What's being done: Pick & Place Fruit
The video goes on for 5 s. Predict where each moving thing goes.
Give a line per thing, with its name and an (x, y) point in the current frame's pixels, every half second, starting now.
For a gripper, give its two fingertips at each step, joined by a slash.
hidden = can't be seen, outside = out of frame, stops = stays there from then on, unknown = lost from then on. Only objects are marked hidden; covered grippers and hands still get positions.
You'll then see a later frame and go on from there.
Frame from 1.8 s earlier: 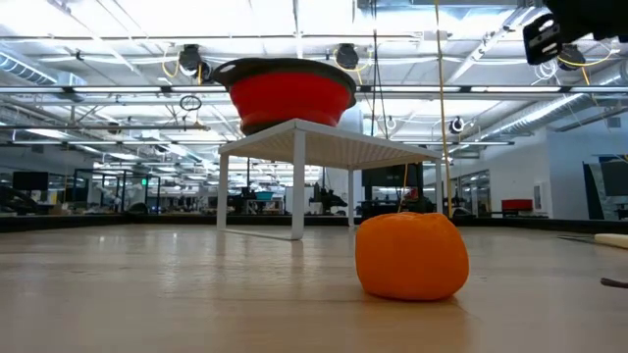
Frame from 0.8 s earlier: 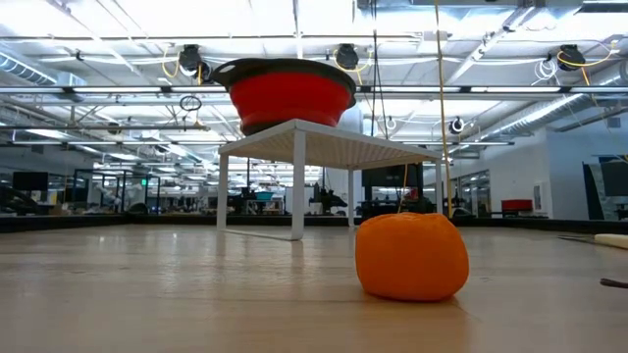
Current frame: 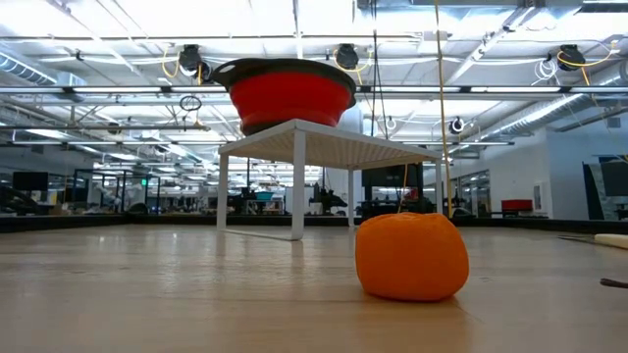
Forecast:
robot's left gripper: outside outside outside (104, 14)/outside (94, 22)/outside stops
robot's right gripper: outside outside outside outside outside outside outside outside (433, 40)/(354, 119) (439, 178)/(362, 209) (433, 222)/(358, 238)

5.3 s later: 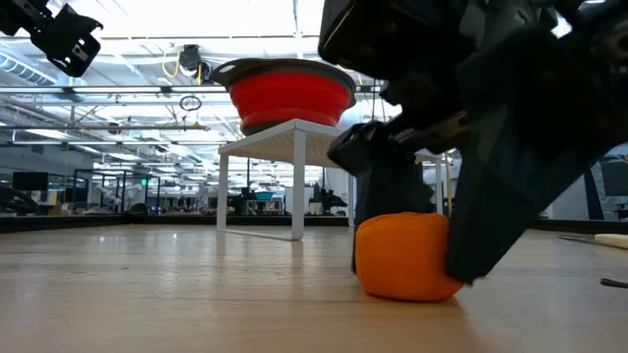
robot's left gripper: (93, 24)/outside (93, 24)/outside (94, 16)/outside (93, 15)/outside outside outside outside outside outside outside outside
robot's right gripper: (437, 245)/(357, 254) (420, 249)/(362, 255) (358, 16)/(330, 59) outside outside outside outside outside outside outside outside

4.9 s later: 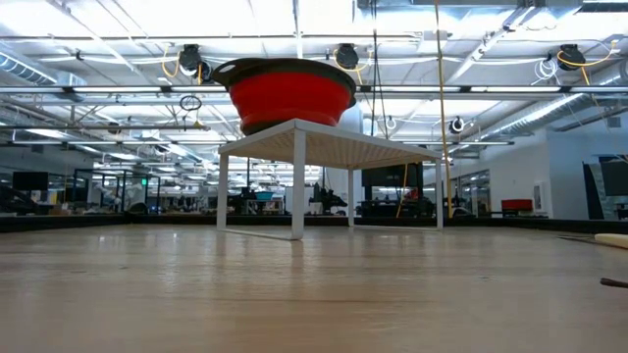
plush orange: hidden hidden hidden hidden hidden hidden (313, 12) hidden (279, 53) hidden hidden
robot's left gripper: outside outside outside outside outside outside (318, 25)/(325, 14) (295, 61)/(302, 57) (282, 59)/(291, 54) (279, 88)/(291, 81) (264, 62)/(281, 51)
robot's right gripper: outside outside outside outside outside outside outside/(421, 1) outside outside outside outside

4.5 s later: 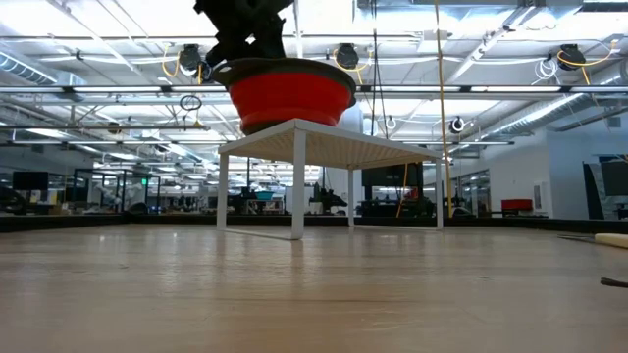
robot's left gripper: (279, 88)/(291, 81) (264, 62)/(281, 51) outside outside outside outside outside outside (107, 18)/(107, 17) (105, 26)/(105, 25) (105, 26)/(105, 25)
robot's right gripper: outside outside outside outside outside outside outside outside outside outside outside/(602, 171)

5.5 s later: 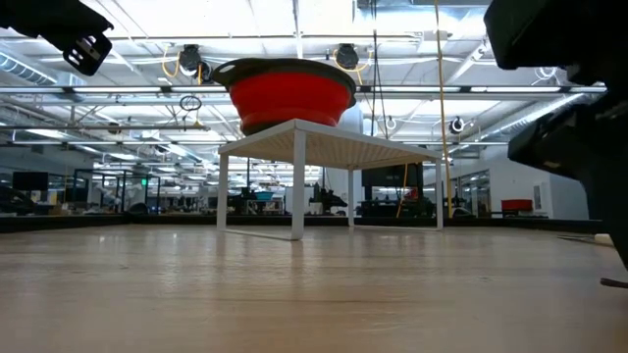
red-orange pear with stem: (626, 281) hidden hidden (605, 255) (502, 175) hidden hidden hidden hidden hidden hidden
robot's left gripper: (106, 26)/(105, 25) (106, 27)/(104, 25) (106, 27)/(104, 25) (106, 27)/(105, 25) (106, 28)/(105, 26) (106, 28)/(104, 26) (105, 28)/(104, 27) (106, 30)/(102, 28) (106, 30)/(103, 28) (107, 27)/(104, 25) outside
robot's right gripper: outside outside/(606, 267) outside/(566, 259) (625, 258)/(546, 255) (488, 160)/(463, 176) outside outside outside outside outside outside

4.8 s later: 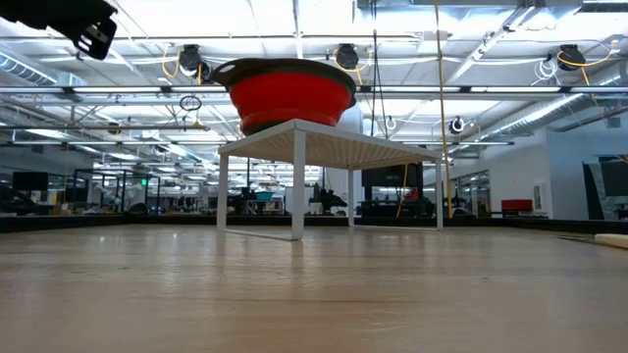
red-orange pear with stem: hidden (302, 29) (302, 36) (306, 44) (311, 47) (313, 53) (315, 59) hidden hidden hidden hidden
robot's left gripper: (110, 15)/(107, 12) outside (138, 13)/(136, 10) (138, 35)/(136, 33) (126, 43)/(123, 41) (124, 65)/(122, 63) (129, 76)/(126, 74) (128, 76)/(126, 74) (122, 72)/(120, 70) stops
robot's right gripper: outside outside/(303, 4) (290, 32)/(295, 37) (293, 42)/(298, 48) (301, 43)/(306, 49) (301, 47)/(306, 54) (304, 54)/(309, 61) (304, 57)/(311, 66) outside outside (419, 1)/(419, 1)

